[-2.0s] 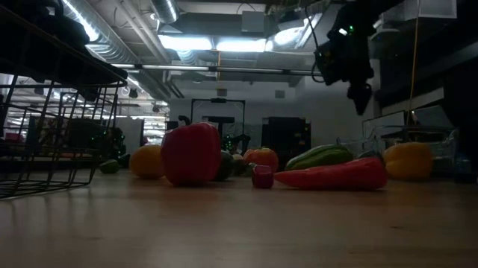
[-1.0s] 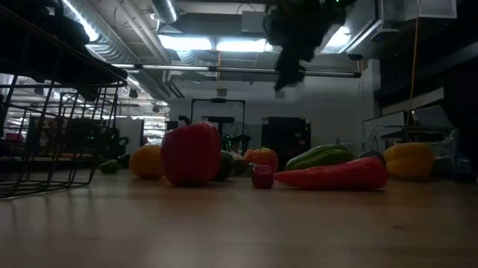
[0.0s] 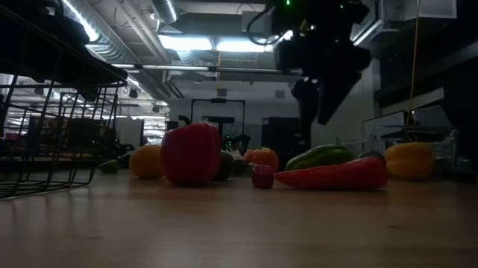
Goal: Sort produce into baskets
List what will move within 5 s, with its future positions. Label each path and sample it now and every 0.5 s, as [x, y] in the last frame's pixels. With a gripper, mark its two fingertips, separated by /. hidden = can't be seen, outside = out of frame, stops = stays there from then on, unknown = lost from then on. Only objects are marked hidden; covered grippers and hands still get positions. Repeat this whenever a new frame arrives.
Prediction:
green cucumber: [320, 160] [319, 160] [318, 161] [318, 154] [324, 122] [334, 104] [352, 111] [369, 128] [363, 130] [360, 135] [367, 149]
robot's right gripper: [319, 124]/[303, 131] [329, 151]/[310, 153] [332, 160]/[312, 162] [331, 165]/[315, 165] [330, 122]/[316, 123] [339, 96]/[334, 96] [356, 107]/[360, 105] [370, 128]/[377, 128] [362, 128]/[370, 131] [359, 128]/[368, 129] [356, 126]/[366, 127]

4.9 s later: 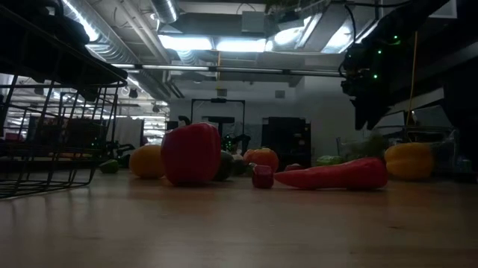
green cucumber: [367, 147] [366, 159] stops
robot's left gripper: [126, 76]/[125, 75] [126, 76]/[125, 75] [126, 76]/[125, 75] [126, 76]/[125, 75] [132, 68]/[131, 57] [150, 49]/[149, 32] [176, 80]/[174, 72] [162, 125]/[151, 122] [160, 144]/[147, 145] [168, 136]/[156, 136] [161, 138]/[145, 140]
robot's right gripper: [357, 128]/[368, 128] [338, 97]/[349, 105] [328, 79]/[333, 91] [322, 66]/[323, 83] [320, 63]/[321, 81] [314, 60]/[316, 78] stops

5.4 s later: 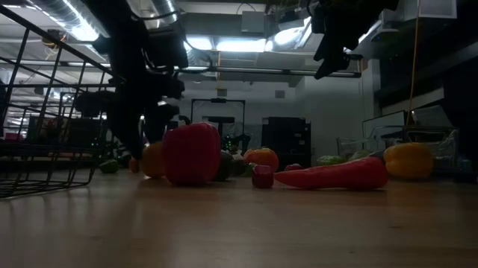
orange: [158, 160] [172, 161] [179, 161] hidden hidden hidden hidden hidden hidden hidden hidden
dark green avocado: [217, 165] [217, 165] [222, 165] [226, 165] [229, 166] stops
robot's left gripper: [158, 157]/[139, 160] [171, 153]/[153, 157] [182, 152]/[165, 156] [177, 172]/[164, 176] [183, 168]/[177, 172] [184, 166]/[175, 172] [184, 166]/[173, 173] [185, 165]/[176, 172] [189, 147]/[181, 150] [213, 123]/[194, 123] [212, 125]/[186, 133]

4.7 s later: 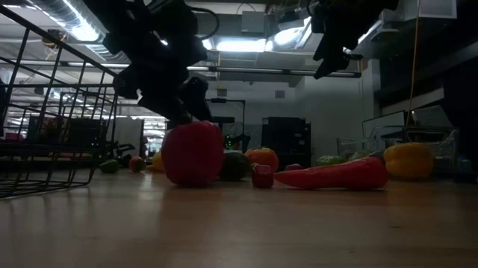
orange: hidden hidden hidden hidden hidden hidden hidden [194, 105] [144, 55] [60, 50] [28, 84]
robot's left gripper: [212, 124]/[191, 127] [212, 124]/[186, 133] [212, 134]/[184, 143] [212, 151]/[180, 163] [208, 160]/[180, 170] [205, 162]/[181, 168] [203, 157]/[187, 161] [207, 105]/[198, 108] [166, 59]/[156, 36] [45, 59]/[24, 10] [28, 107]/outside

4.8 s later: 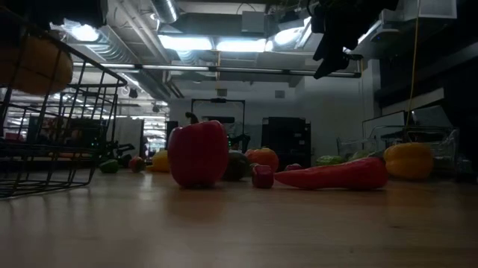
orange: [32, 65] [22, 112] [20, 116] [20, 116] hidden hidden hidden hidden hidden hidden hidden
robot's left gripper: [36, 85]/[10, 47] [28, 125]/outside [28, 127]/outside [25, 123]/outside [26, 123]/outside [25, 100]/outside [155, 46]/outside [190, 43]/[205, 9] [183, 83]/[201, 62] [178, 105]/[189, 98] [165, 121]/[167, 118]

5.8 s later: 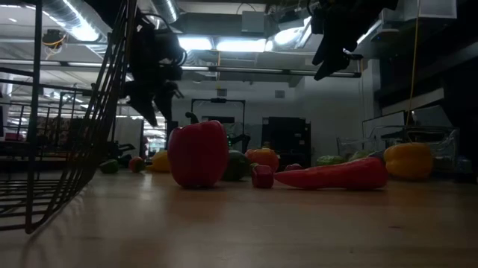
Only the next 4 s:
robot's left gripper: [170, 121]/[155, 126] [176, 138]/[162, 144] [176, 144]/[161, 151] [176, 144]/[160, 151] [179, 143]/[162, 151] [186, 132]/[173, 139] [197, 126]/[182, 130] [205, 127]/[194, 124] [202, 153]/[185, 158]

